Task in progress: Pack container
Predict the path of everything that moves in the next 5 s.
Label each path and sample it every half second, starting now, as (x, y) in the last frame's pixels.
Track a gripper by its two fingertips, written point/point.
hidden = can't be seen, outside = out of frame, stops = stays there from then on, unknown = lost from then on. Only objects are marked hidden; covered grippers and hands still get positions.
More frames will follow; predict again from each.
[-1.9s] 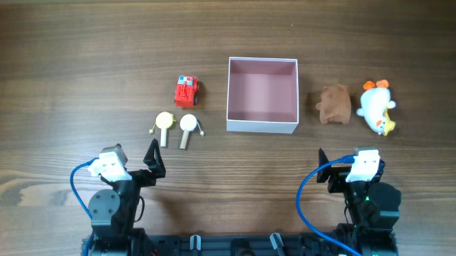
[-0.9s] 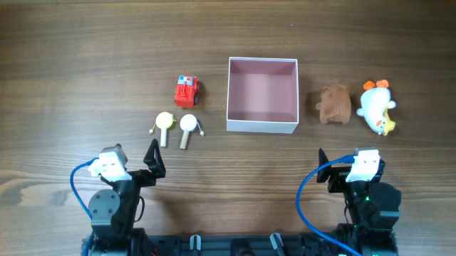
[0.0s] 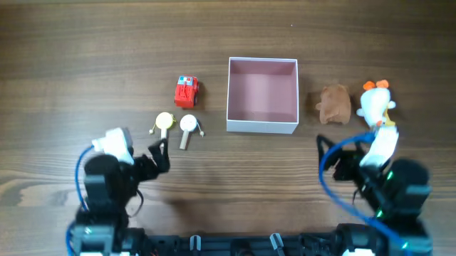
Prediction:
brown plush animal: (334, 104) (334, 104) (334, 104) (333, 99) (325, 69) (270, 67) (247, 84) stops
robot's left gripper: (133, 147)/(164, 140) (121, 107)/(156, 94) (126, 109)/(160, 96) stops
robot's right gripper: (320, 134)/(355, 135) (330, 83)/(369, 87) (322, 92)/(353, 97) (326, 107)/(340, 109) (325, 77)/(334, 79) (254, 68)/(264, 68) (235, 83)/(255, 87) (243, 70)/(276, 72) (364, 72)/(399, 90) (355, 99)/(384, 114) (362, 104)/(366, 106)

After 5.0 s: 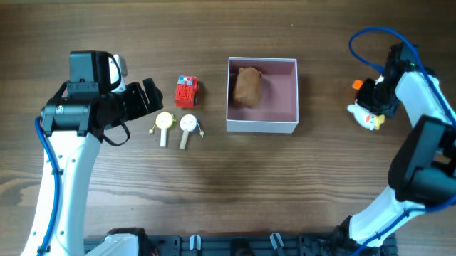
white plush duck: (368, 105) (335, 99) (301, 92) (275, 87) stops
red toy truck: (187, 91) (187, 91) (187, 91) (187, 91) (187, 91) (187, 91) (187, 91) (187, 91) (189, 88) (212, 82) (280, 96)
robot's left gripper: (126, 109)/(161, 96) (126, 109)/(161, 96) (126, 109)/(161, 96) (126, 109)/(161, 96) (127, 109)/(160, 93) (141, 93)/(175, 83) (169, 89)/(198, 92) (171, 97)/(198, 103) (178, 98)/(193, 102) (194, 72)/(213, 79) (268, 93)/(276, 112)
robot's right gripper: (362, 104)/(366, 106) (303, 72)/(309, 73) (273, 84)/(279, 85) (272, 59)/(305, 60) (330, 73)/(368, 86) (348, 78)/(380, 98) (345, 84)/(376, 104) (344, 85)/(376, 105) (344, 86)/(376, 105) (344, 89)/(376, 108) (343, 90)/(375, 110)

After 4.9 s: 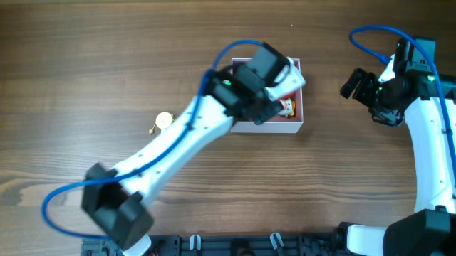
red toy truck: (279, 95) (282, 103) (283, 110) (282, 113) (280, 117) (279, 117) (279, 117) (277, 117) (274, 116) stops
robot's left gripper: (261, 88)/(272, 106) (271, 102)/(276, 120) (270, 99)/(275, 118) (264, 97)/(267, 118) (266, 94)/(271, 118) (267, 90)/(275, 124) (277, 84)/(292, 119) (271, 96)/(279, 111) (260, 99)/(268, 110) (186, 85)/(217, 100) (170, 129)/(192, 129)

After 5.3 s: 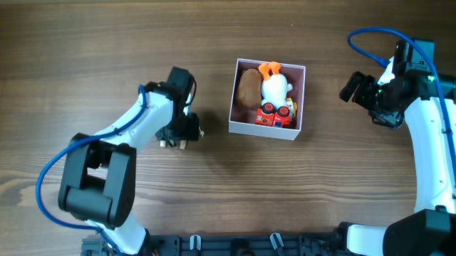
white rattle drum: (188, 129) (190, 131) hidden hidden hidden (246, 117) stops
yellow rattle drum: (164, 127) (164, 127) hidden (164, 127) (164, 127) (164, 127) (165, 127) (167, 125) (184, 112) (260, 90) (253, 108)
robot's left gripper: (173, 138)/(193, 138) (189, 142)/(193, 142) (204, 113)/(205, 113) (253, 99)/(254, 100) (242, 104)/(260, 118) (186, 105)/(208, 113) (155, 134)/(174, 132) (169, 138)/(170, 138) (185, 112)/(186, 112) (258, 103)/(259, 104) (251, 87)/(279, 107)

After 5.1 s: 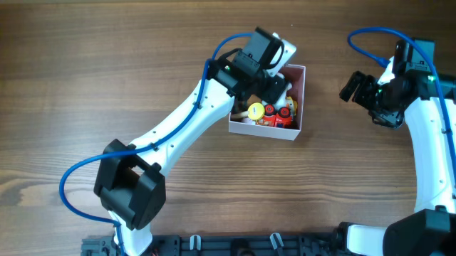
robot's left gripper: (265, 74)/(284, 88) (279, 62)/(279, 62) (272, 68)/(272, 68) (265, 74)/(269, 75) (248, 42)/(270, 48) (123, 69)/(173, 64) (63, 127)/(117, 111) stops
robot's right gripper: (343, 93)/(375, 112) (343, 94)/(375, 113) (343, 94)/(375, 113) (343, 94)/(375, 113) (342, 90)/(375, 108) (339, 78)/(376, 81) (350, 112)/(400, 99) (345, 120)/(392, 110) (342, 117)/(392, 97) (310, 143)/(347, 123) (302, 154)/(337, 133)

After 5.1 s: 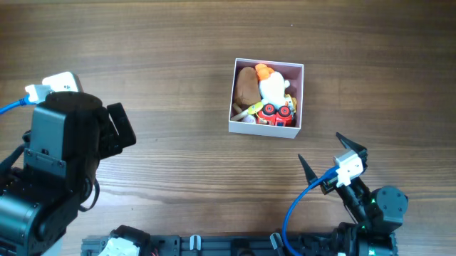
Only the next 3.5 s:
robot's left gripper: (62, 127)/(117, 111) (62, 127)/(117, 111) (56, 127)/(109, 109) (79, 130)/(121, 116) (114, 149)/(149, 143) (122, 153)/(156, 147) stops

